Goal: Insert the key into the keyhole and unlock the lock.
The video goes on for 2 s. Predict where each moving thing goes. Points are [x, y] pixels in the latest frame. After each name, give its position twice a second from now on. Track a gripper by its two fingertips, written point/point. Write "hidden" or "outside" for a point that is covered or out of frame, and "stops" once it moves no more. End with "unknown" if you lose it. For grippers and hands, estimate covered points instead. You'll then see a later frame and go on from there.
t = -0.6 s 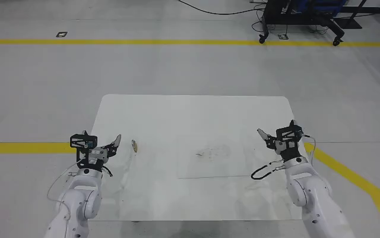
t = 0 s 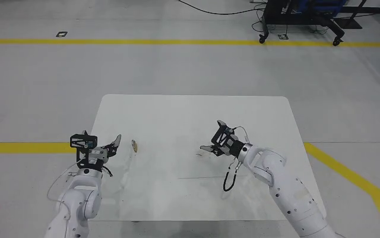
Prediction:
small metal key: [199, 155] [199, 155] hidden hidden [199, 143]
robot's right gripper: [200, 149]/[219, 121] [198, 170]/[203, 137] [197, 152]/[197, 151] [197, 149]/[197, 148] [200, 145]/[200, 144]

